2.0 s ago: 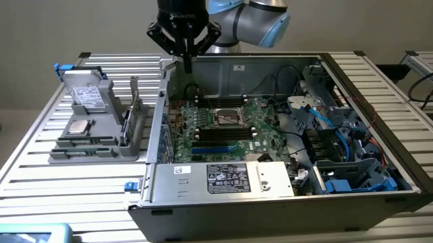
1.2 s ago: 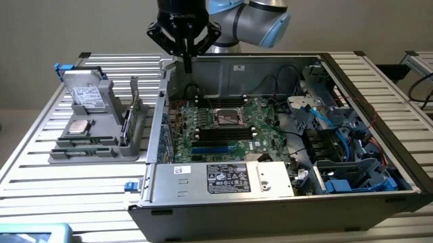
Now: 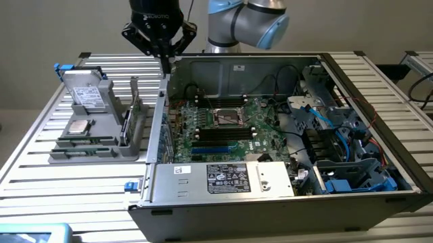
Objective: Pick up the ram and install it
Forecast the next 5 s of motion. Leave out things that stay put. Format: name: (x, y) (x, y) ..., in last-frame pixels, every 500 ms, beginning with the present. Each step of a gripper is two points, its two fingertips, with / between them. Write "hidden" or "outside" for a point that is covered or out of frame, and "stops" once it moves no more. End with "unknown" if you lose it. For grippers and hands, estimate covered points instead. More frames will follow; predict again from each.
gripper: (168, 71)/(168, 71) (157, 72)/(156, 72) (145, 72)/(145, 72) (136, 74)/(135, 74) (129, 76)/(129, 76) (123, 79)/(122, 79) (118, 84)/(118, 84) (113, 88)/(113, 88) (105, 91)/(105, 91) (96, 95)/(95, 95) (88, 98)/(87, 98)

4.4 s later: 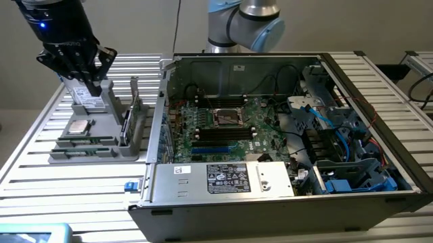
gripper: (98, 94)/(97, 94) (89, 98)/(89, 98) (82, 101)/(82, 101) (76, 105)/(76, 105) (74, 107)/(73, 107) (74, 109)/(73, 109) (74, 111)/(73, 111) stops

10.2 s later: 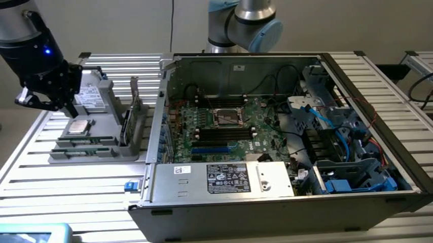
gripper: (73, 116)/(72, 116) (73, 116)/(73, 116) (73, 116)/(73, 117) (73, 117)/(73, 117) (73, 117)/(73, 117) (74, 117)/(73, 117) (74, 117)/(73, 117) (73, 117)/(73, 117) (74, 114)/(72, 120) (75, 115)/(71, 124) (76, 118)/(72, 127)

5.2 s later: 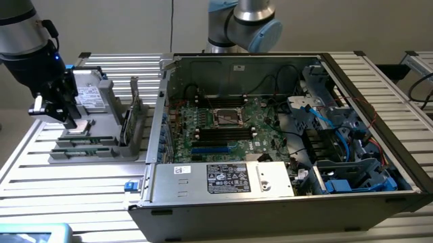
gripper: (76, 119)/(72, 128) (77, 122)/(73, 131) (76, 124)/(72, 134) (78, 128)/(74, 137) (79, 132)/(75, 141) (82, 135)/(78, 144) (84, 137)/(80, 147) (85, 140)/(82, 149) (87, 142)/(83, 151) stops

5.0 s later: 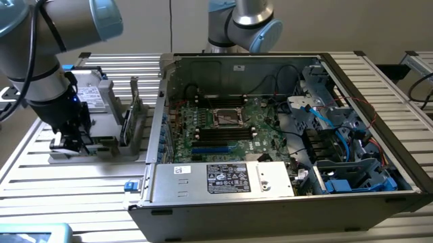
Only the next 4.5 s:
green RAM module: (82, 153) (82, 153) (82, 153) (82, 153) (82, 153) (82, 153) (82, 153) (78, 147) (74, 142) (69, 136)
gripper: (89, 145)/(85, 154) (89, 146)/(86, 155) (90, 145)/(86, 154) (90, 146)/(86, 155) (90, 146)/(87, 155) (90, 147)/(87, 155) (88, 150)/(88, 152) (85, 146)/(84, 147) (81, 140)/(81, 141) (77, 135)/(77, 136)

